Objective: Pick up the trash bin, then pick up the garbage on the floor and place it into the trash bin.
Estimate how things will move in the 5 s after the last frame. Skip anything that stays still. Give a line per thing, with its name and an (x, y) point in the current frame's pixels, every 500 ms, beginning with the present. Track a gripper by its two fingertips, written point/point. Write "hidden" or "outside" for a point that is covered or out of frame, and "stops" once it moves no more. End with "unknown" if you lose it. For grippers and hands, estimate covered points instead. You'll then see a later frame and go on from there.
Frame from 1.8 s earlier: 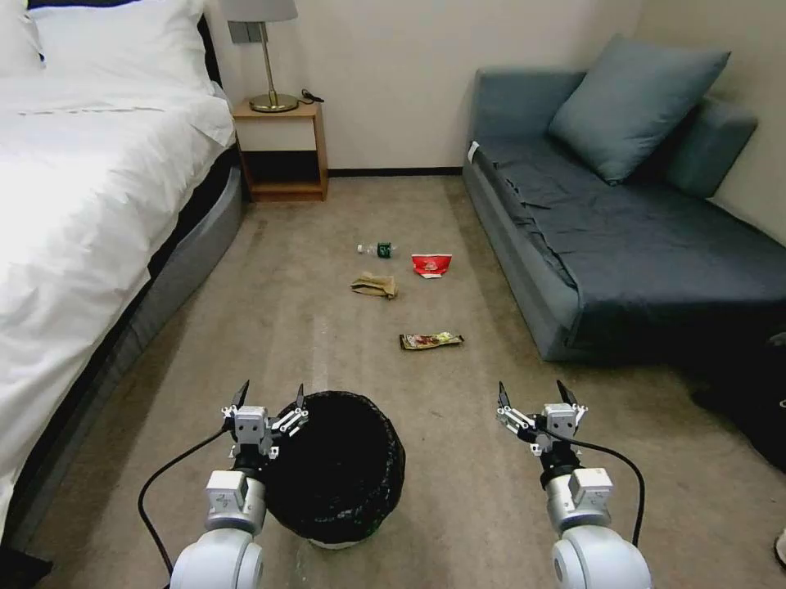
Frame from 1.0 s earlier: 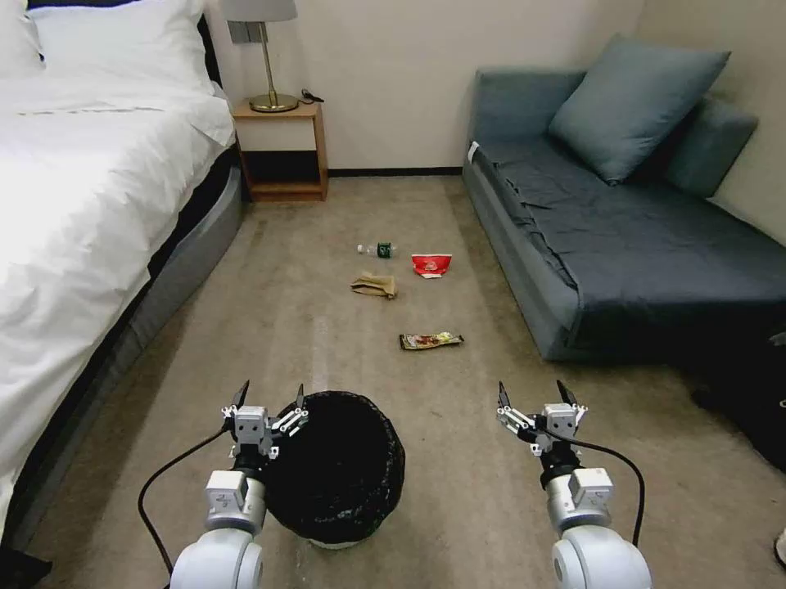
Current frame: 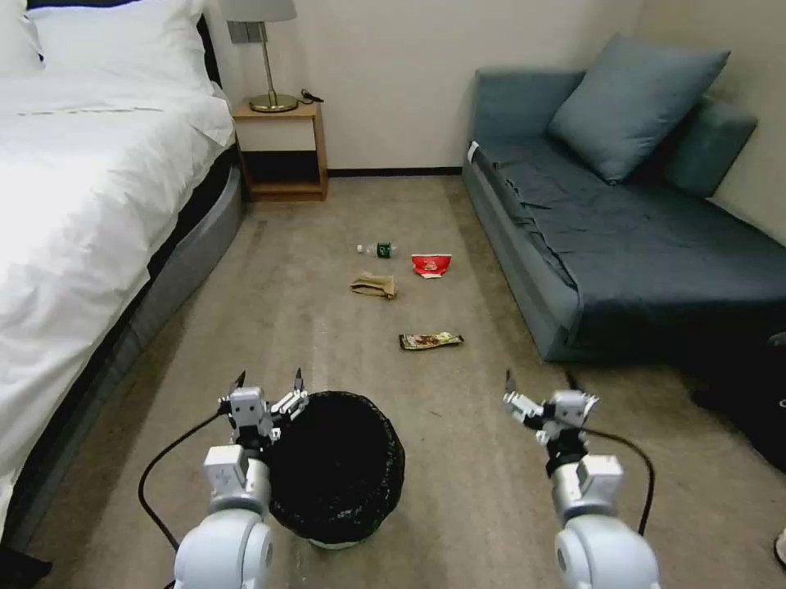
trash bin with black liner: (333, 469) (333, 469) (333, 469) (332, 468) (329, 466) (326, 464) (306, 437) (285, 428) (280, 428) (277, 426) (275, 424)
yellow snack wrapper: (431, 341) (431, 341) (431, 341) (431, 341) (431, 341) (431, 341) (431, 341) (431, 341) (432, 353) (435, 381) (439, 413)
flattened red paper cup: (431, 265) (431, 265) (431, 265) (431, 265) (431, 265) (431, 265) (431, 265) (431, 265) (432, 273) (435, 291) (439, 310)
crumpled brown paper bag: (375, 286) (375, 286) (375, 286) (375, 286) (375, 286) (375, 286) (375, 286) (375, 286) (374, 295) (373, 315) (373, 338)
clear plastic bottle with green label: (378, 250) (378, 250) (378, 250) (378, 250) (378, 250) (378, 250) (378, 250) (378, 250) (378, 257) (378, 273) (377, 290)
robot's left gripper: (244, 380)/(301, 376) (214, 394)/(275, 385) (235, 446)/(293, 435) (244, 476)/(297, 463) (265, 474)/(291, 467) (282, 473)/(284, 472) (241, 428)/(242, 427) (219, 421)/(220, 421) (213, 422)/(214, 422) (202, 419)/(203, 418) (208, 418)/(209, 418)
robot's right gripper: (568, 376)/(509, 375) (622, 344)/(554, 331) (627, 341)/(558, 327) (629, 344)/(561, 330) (633, 344)/(565, 329) (638, 343)/(569, 328) (645, 338)/(577, 318) (629, 330)/(564, 314) (617, 330)/(553, 316) (609, 331)/(546, 318) (602, 327)/(539, 316)

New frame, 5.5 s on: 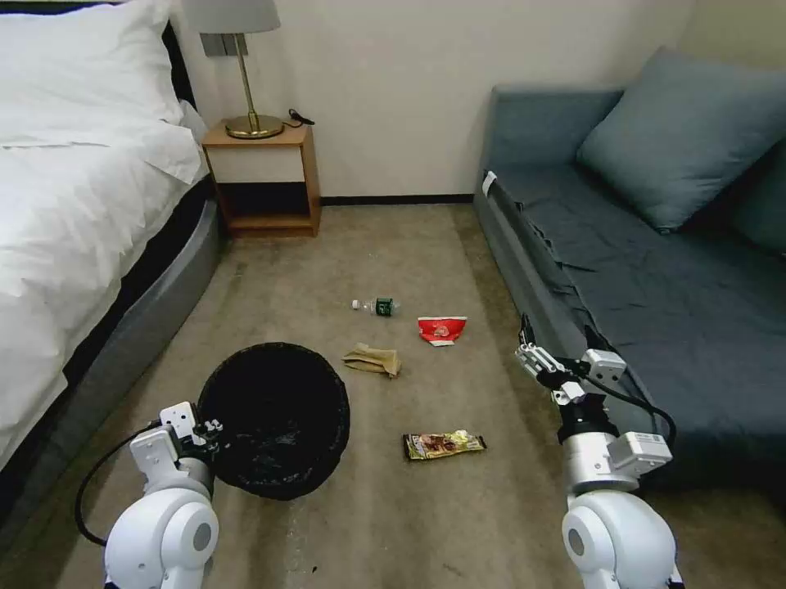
trash bin with black liner: (273, 421) (273, 421) (278, 429) (275, 434) (272, 434) (270, 434) (268, 434) (269, 434) (271, 434) (285, 435) (300, 436)
yellow snack wrapper: (443, 444) (445, 453) (445, 453) (445, 453) (445, 453) (445, 453) (444, 453) (441, 452) (427, 449) (374, 425) (321, 400)
robot's left gripper: (209, 419)/(210, 418) (209, 420)/(211, 419) (216, 429)/(217, 428) (214, 435)/(215, 435) (208, 436)/(209, 435) (207, 437)/(209, 436) (207, 435)/(208, 435) (207, 436)/(208, 435) (208, 434)/(210, 434) (225, 431)/(226, 431) (239, 433)/(240, 433)
robot's right gripper: (586, 330)/(525, 321) (555, 344)/(503, 329) (470, 461)/(433, 432) (466, 475)/(432, 447) (465, 469)/(432, 443) (467, 469)/(435, 443) (464, 463)/(435, 440) (458, 455)/(448, 448) (458, 441)/(458, 441) (448, 359)/(448, 359) (334, 386)/(334, 386)

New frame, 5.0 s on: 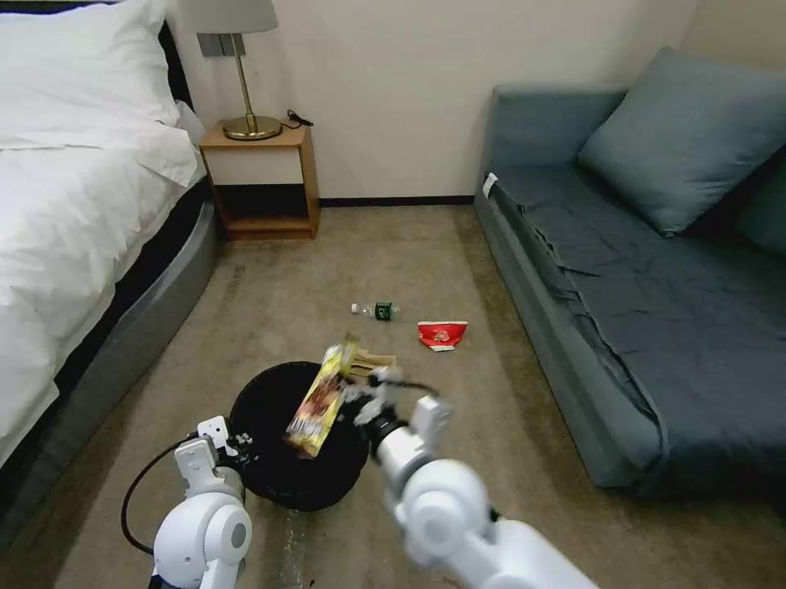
trash bin with black liner: (300, 436) (293, 429) (285, 422) (274, 418) (271, 417) (268, 416) (265, 414) (264, 414) (263, 417) (262, 422) (257, 424)
yellow snack wrapper: (321, 400) (299, 417) (280, 430) (271, 426) (268, 425) (266, 424) (262, 421) (262, 421) (260, 425) (258, 431) (254, 433)
flattened red paper cup: (442, 335) (442, 335) (442, 335) (442, 338) (444, 356) (446, 373) (449, 398) (450, 410) stops
crumpled brown paper bag: (372, 366) (372, 366) (372, 366) (372, 370) (370, 391) (368, 413) (366, 444) (365, 456) stops
clear plastic bottle with green label: (377, 312) (377, 312) (377, 312) (377, 315) (375, 329) (374, 344) (373, 365) (372, 374) stops
robot's left gripper: (239, 433)/(240, 433) (240, 433)/(241, 432) (221, 422)/(222, 422) (211, 420)/(212, 419) (206, 418)/(208, 417) (206, 419)/(207, 418) (202, 418)/(204, 417) (202, 418)/(203, 417) (199, 421)/(200, 420) (198, 427)/(200, 427) (194, 431)/(195, 431)
robot's right gripper: (334, 386)/(334, 386) (325, 408)/(307, 410) (467, 280)/(417, 282) (584, 321)/(510, 317) (568, 325)/(497, 323) (562, 325)/(492, 324) (553, 326)/(485, 325) (541, 323)/(476, 325) (486, 314)/(444, 341) (463, 362)/(450, 401) (459, 375)/(449, 412)

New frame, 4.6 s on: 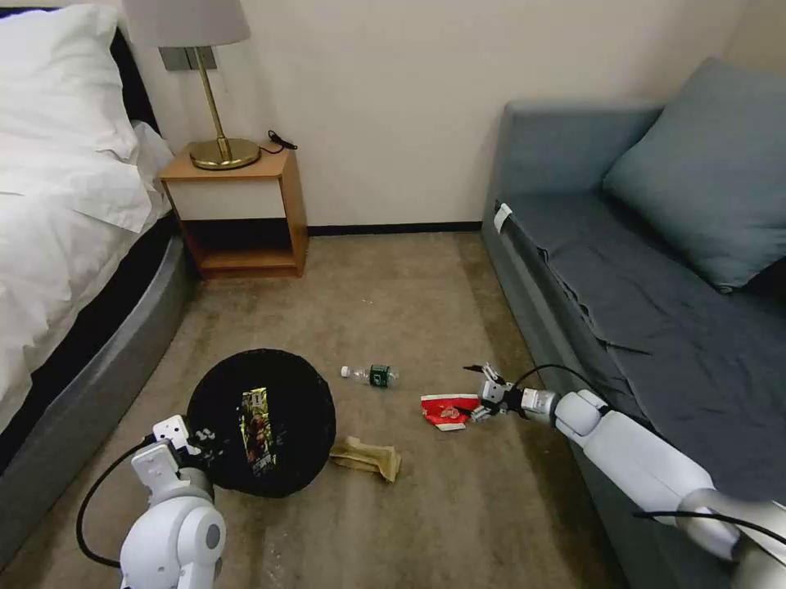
yellow snack wrapper: (257, 432) (253, 433) (249, 432) (248, 431) (246, 429) (247, 431) (250, 432) (256, 428) (255, 426) (246, 426) (238, 425)
flattened red paper cup: (450, 411) (450, 411) (450, 411) (448, 412) (444, 416) (437, 365) (393, 342) (295, 384) (262, 428) (262, 446) (256, 446)
robot's left gripper: (198, 429)/(199, 428) (193, 432)/(194, 431) (189, 432)/(190, 431) (187, 431)/(189, 430) (185, 431)/(187, 431) (185, 430)/(186, 429) (195, 432)/(196, 431) (199, 430)/(200, 430) (197, 425)/(198, 424) (187, 425)/(188, 424) (181, 425)/(182, 425)
robot's right gripper: (467, 369)/(457, 407) (453, 376)/(444, 413) (448, 382)/(442, 418) (451, 397)/(445, 424) (444, 407)/(443, 414) (443, 375)/(443, 375) (371, 322)/(371, 322) (280, 396)/(280, 396) (268, 388)/(262, 400) (318, 295)/(293, 331) (399, 320)/(376, 360)

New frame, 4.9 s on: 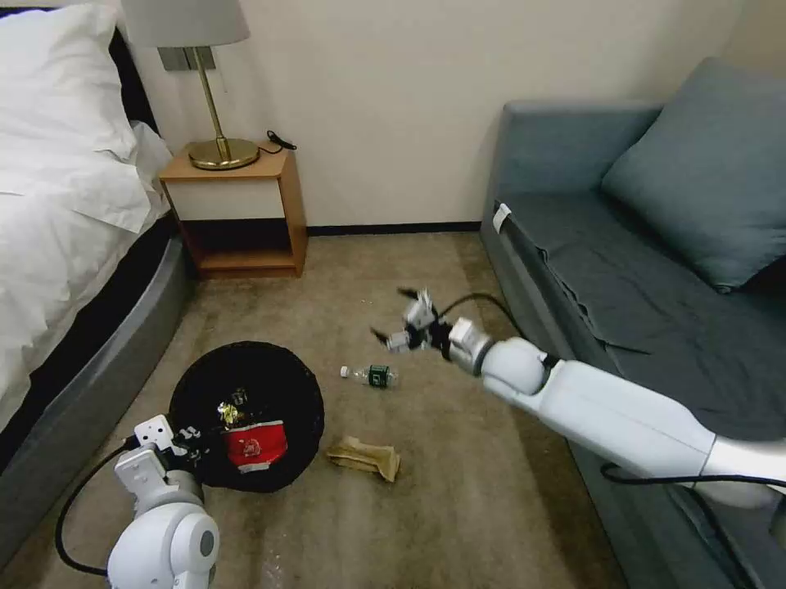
crumpled brown paper bag: (365, 458) (365, 458) (365, 458) (364, 458) (367, 453) (398, 396) (328, 399) (257, 402) (249, 445) (247, 453) (242, 450)
robot's right gripper: (401, 298)/(374, 336) (390, 398)/(378, 436) (364, 425)/(357, 462) (371, 442)/(365, 471) (370, 450)/(369, 456) (404, 392)/(404, 392) (313, 328)/(313, 329) (257, 403)/(257, 403) (270, 374)/(252, 402) (426, 239)/(374, 262) (568, 320)/(501, 319)

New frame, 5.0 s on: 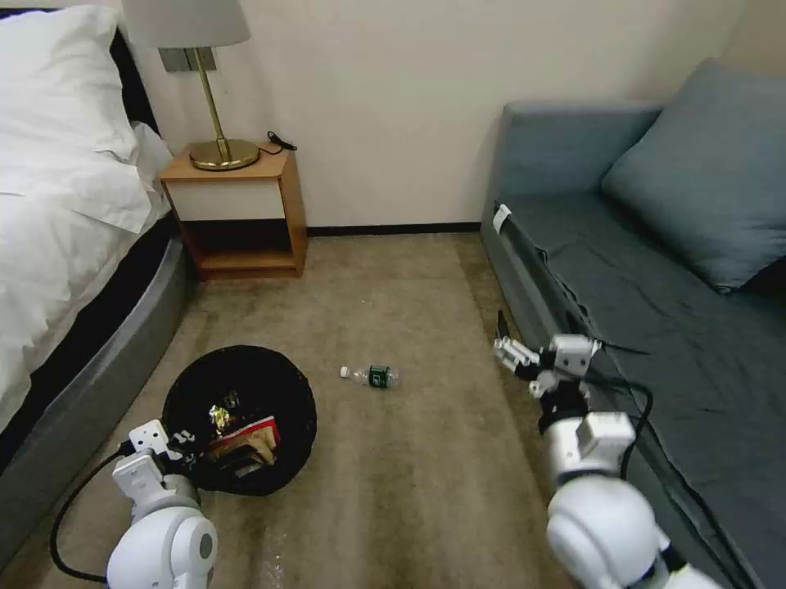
clear plastic bottle with green label: (372, 375) (372, 392) (372, 409) (372, 429) (371, 450) (371, 454) (371, 454) (371, 454) (371, 455) (375, 393) (378, 331)
robot's right gripper: (568, 320)/(501, 319) (538, 341)/(474, 341) (529, 338)/(466, 340) (520, 338)/(459, 342) (435, 324)/(390, 352) (368, 387)/(352, 431) (360, 422)/(351, 464) (365, 440)/(359, 476) (375, 444)/(371, 469) (372, 450)/(371, 458) (386, 333)/(382, 340)

